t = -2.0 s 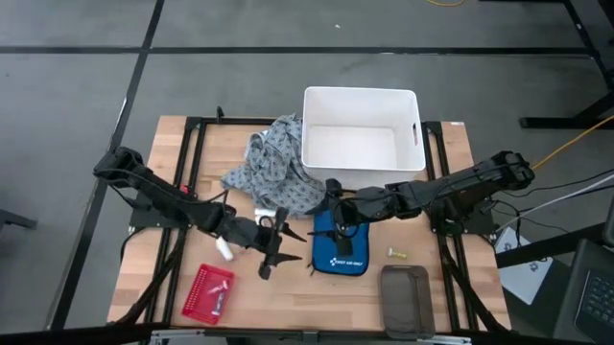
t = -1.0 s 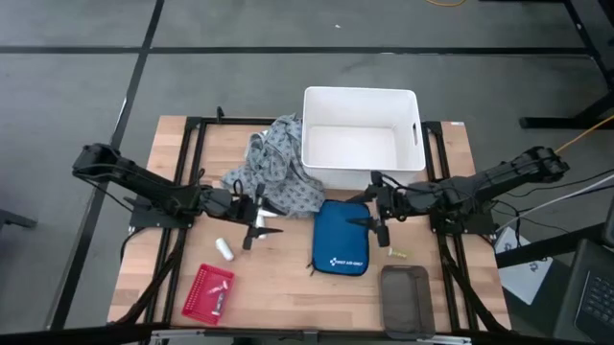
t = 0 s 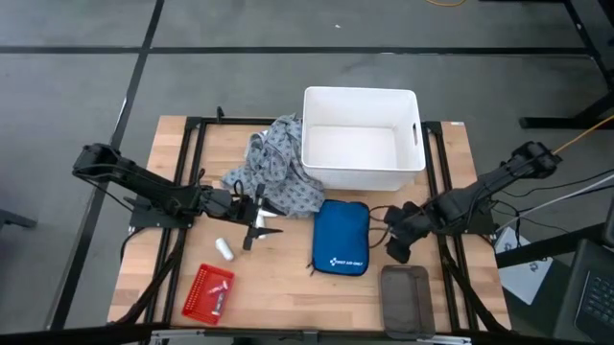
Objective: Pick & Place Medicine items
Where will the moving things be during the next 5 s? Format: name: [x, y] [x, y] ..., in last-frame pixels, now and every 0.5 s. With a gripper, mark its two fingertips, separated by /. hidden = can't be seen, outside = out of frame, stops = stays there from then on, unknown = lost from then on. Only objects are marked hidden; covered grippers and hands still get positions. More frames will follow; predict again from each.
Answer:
robot's right gripper: [386, 246]/[391, 233] [393, 252]/[398, 239] [392, 253]/[396, 239] [390, 254]/[394, 240] [390, 248]/[392, 242] [390, 246]/[390, 244] [388, 239]/[393, 230] [394, 248]/[404, 238] [392, 255]/[400, 247] stops

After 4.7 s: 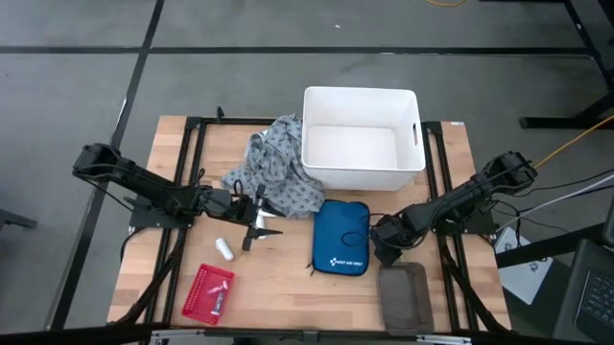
small yellow bottle with white cap: hidden hidden [399, 254] [400, 255] [400, 256] [400, 256] [400, 256] hidden [399, 246] hidden [324, 213]
dark grey plastic tray: [406, 299] [399, 299] [391, 299] stops
robot's left gripper: [286, 217]/[283, 232] [286, 217]/[283, 231] [286, 216]/[283, 231] [286, 217]/[283, 231] [286, 217]/[283, 232] [286, 217]/[283, 232] [286, 218]/[283, 232] [286, 217]/[283, 232] [286, 217]/[283, 232] [272, 217]/[267, 232] [262, 213]/[259, 229]
robot's right gripper: [395, 253]/[402, 246] [391, 244]/[395, 240] [391, 242]/[395, 238] [387, 236]/[395, 229] [393, 249]/[402, 242] [396, 252]/[406, 246] [394, 254]/[401, 249] [396, 252]/[400, 249] [391, 238]/[396, 234] [361, 220]/[365, 216] [318, 216]/[321, 210]

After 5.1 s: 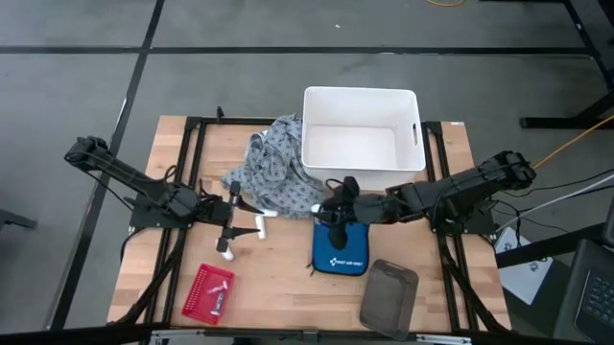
small yellow bottle with white cap: [318, 211] [293, 211] [288, 211] [284, 212] [283, 211] [282, 212] [263, 223] [243, 247] [223, 275] [210, 285] [207, 290]
small grey tube: [218, 304] [218, 304] [218, 304] [218, 304] [218, 304] [218, 304] [218, 304] [218, 304] [216, 304] [209, 305] [204, 305]
robot's left gripper: [263, 213]/[260, 229] [272, 213]/[269, 229] [277, 209]/[274, 225] [285, 210]/[282, 225] [288, 212]/[286, 220] [286, 210]/[285, 215] [268, 213]/[266, 219] [238, 250]/[237, 255] [214, 281]/[213, 285] [201, 291]/[201, 296] [205, 288]/[205, 298]
robot's right gripper: [313, 213]/[315, 207] [288, 213]/[289, 206] [283, 214]/[284, 207] [280, 215]/[281, 208] [280, 215]/[280, 209] [282, 223]/[282, 211] [287, 234]/[287, 218] [290, 236]/[291, 220] stops

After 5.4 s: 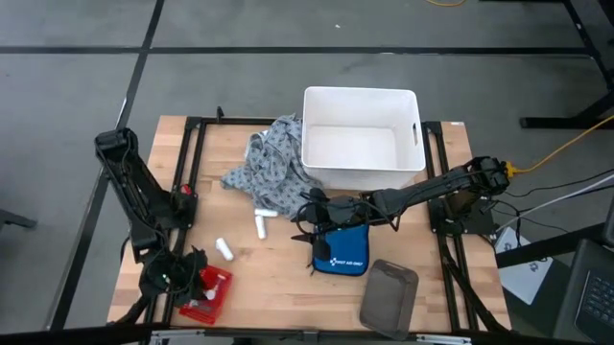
white gauze roll: [224, 249] [224, 249] [224, 249] hidden hidden [252, 240] [269, 226] [274, 227] [280, 229] [283, 228] [284, 223]
robot's left gripper: [205, 291]/[205, 301] [220, 284]/[216, 295] [221, 249]/[221, 261] [223, 239]/[220, 252] [225, 242]/[222, 253] [250, 234]/[250, 235] [272, 216]/[272, 218] [281, 216]/[281, 218] [283, 222]/[283, 224] [286, 222]/[286, 224] [283, 217]/[284, 223]
robot's right gripper: [292, 237]/[292, 221] [292, 237]/[292, 221] [293, 237]/[293, 222] [294, 238]/[294, 222] [295, 237]/[295, 221] [290, 230]/[290, 214] [282, 233]/[281, 215] [281, 233]/[280, 214] [282, 235]/[280, 216] [282, 232]/[281, 223] [282, 229]/[281, 224]

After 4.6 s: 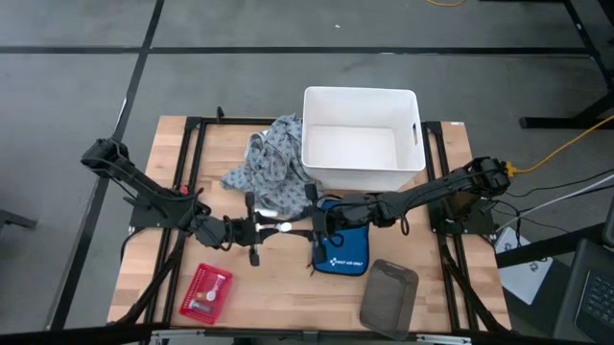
white gauze roll: [284, 228] [284, 222] [306, 206] hidden hidden [395, 278] hidden hidden hidden [383, 281] [383, 281]
robot's left gripper: [286, 221]/[286, 224] [279, 213]/[280, 221] [252, 204]/[259, 219] [251, 205]/[257, 219] [251, 205]/[257, 219] [252, 207]/[258, 221] [254, 210]/[259, 224] [262, 210]/[265, 224] [254, 209]/[259, 220] [264, 199]/[267, 210] [267, 209]/[268, 220]
robot's right gripper: [282, 230]/[281, 224] [281, 227]/[281, 222] [301, 207]/[302, 203] [354, 244]/[355, 240] [374, 266]/[375, 263] [388, 278]/[389, 273] [383, 285]/[387, 272] [354, 297]/[352, 285] [337, 280]/[332, 268] [323, 267]/[319, 254] [324, 268]/[320, 254]

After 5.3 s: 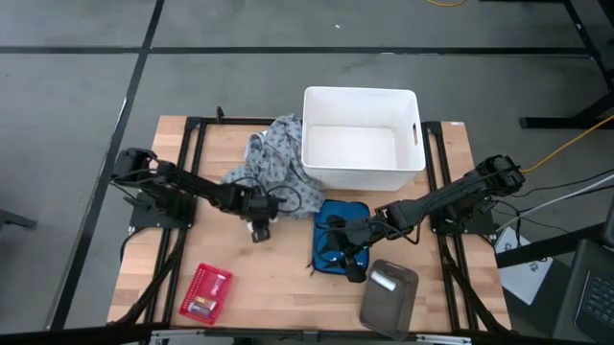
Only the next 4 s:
white gauze roll: [268, 218] hidden hidden hidden hidden hidden [281, 231] [290, 233] [295, 235]
robot's left gripper: [267, 223]/[267, 232] [267, 231]/[268, 240] [266, 226]/[267, 240] [258, 226]/[261, 239] [259, 233]/[262, 244] [261, 238]/[261, 241] [266, 241]/[266, 242] [282, 245]/[282, 246] [287, 245]/[287, 246]
robot's right gripper: [324, 268]/[320, 254] [324, 268]/[320, 255] [324, 268]/[321, 255] [325, 269]/[321, 256] [325, 269]/[321, 256] [325, 269]/[321, 256] [324, 267]/[320, 254] [313, 262]/[310, 247] [306, 244]/[306, 229]

